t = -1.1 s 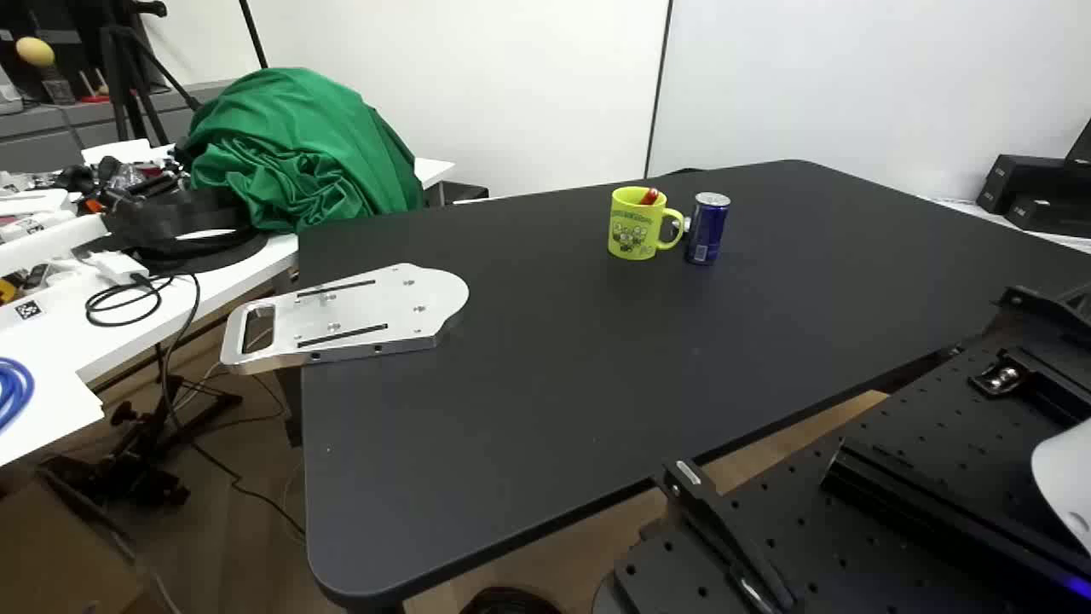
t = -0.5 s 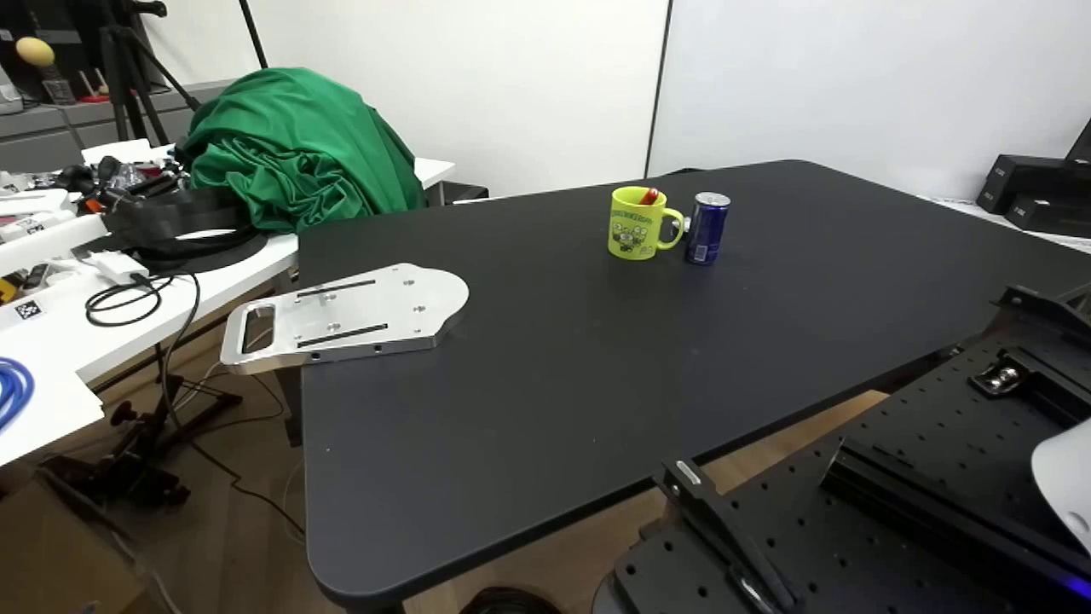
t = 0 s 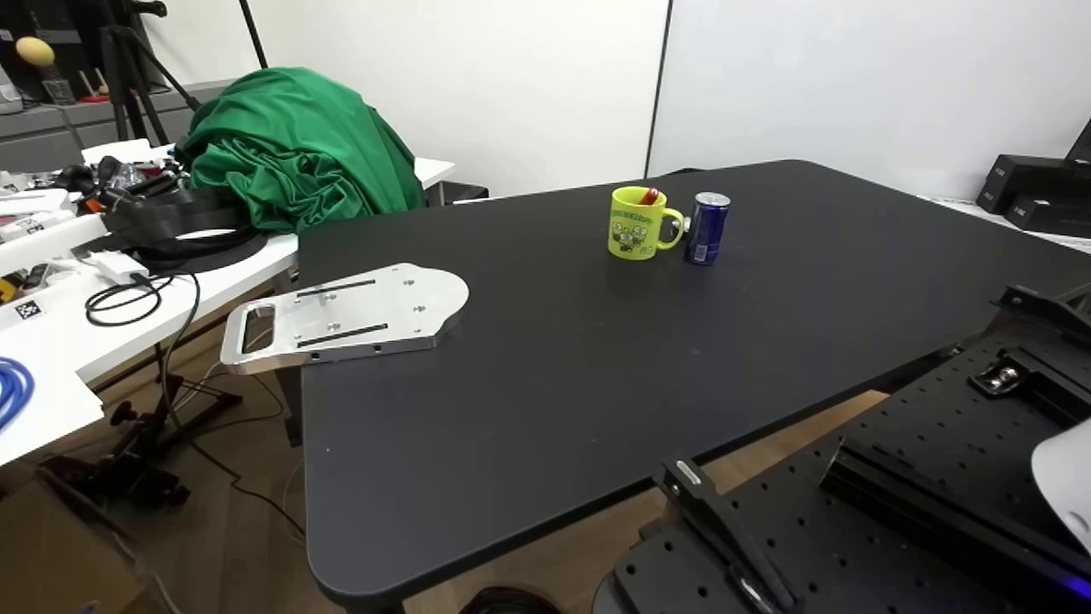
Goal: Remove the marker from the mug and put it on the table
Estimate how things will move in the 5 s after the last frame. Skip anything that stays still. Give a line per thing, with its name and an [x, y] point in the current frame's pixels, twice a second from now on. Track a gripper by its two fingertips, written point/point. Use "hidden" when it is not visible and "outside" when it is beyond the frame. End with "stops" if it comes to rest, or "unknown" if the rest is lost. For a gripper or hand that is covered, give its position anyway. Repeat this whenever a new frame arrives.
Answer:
gray marker with red cap: [638, 220] [638, 220] [638, 220] [638, 220] [638, 220] [638, 220] [638, 220] [638, 220] [640, 219] [641, 213] [637, 175]
gripper: outside [723, 13]/[683, 11] [707, 65]/[660, 68] [690, 106]/[636, 107] [680, 151]/[625, 151] [679, 184]/[623, 184] [679, 192]/[623, 192] [683, 199]/[629, 199] [666, 206]/[641, 206] [659, 204]/[646, 204] [651, 167]/[639, 166]

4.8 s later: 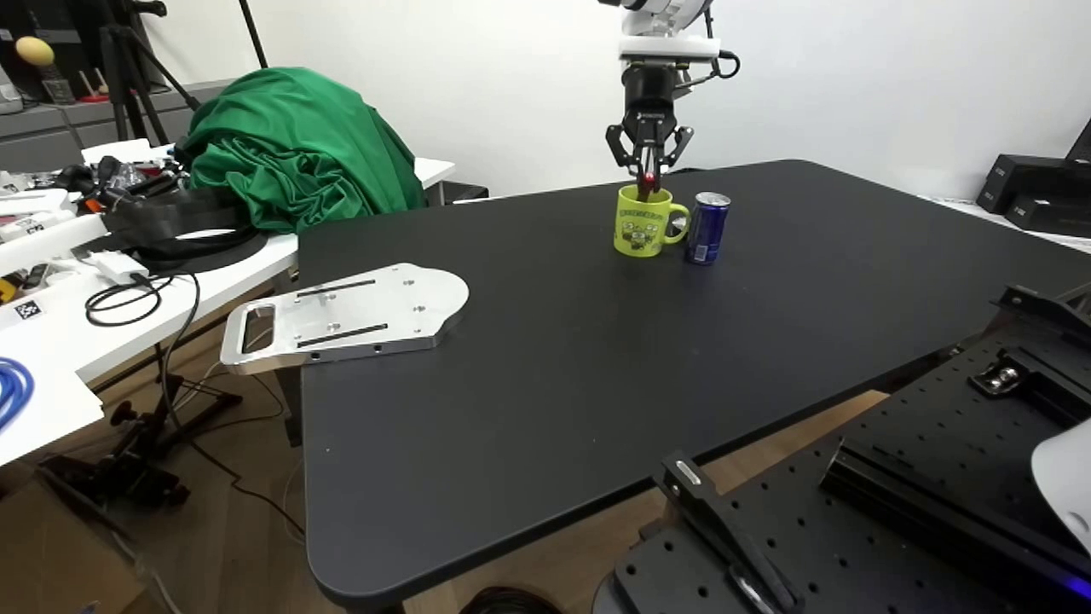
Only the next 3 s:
gray marker with red cap: [639, 206] [632, 129] [594, 90] [526, 140] [525, 210] [551, 248] [544, 264]
gripper: [655, 192]/[642, 192] [650, 111]/[636, 109] [619, 64]/[603, 61] [552, 129]/[538, 128] [550, 216]/[537, 217] [573, 259]/[561, 260] [577, 262]/[552, 266]

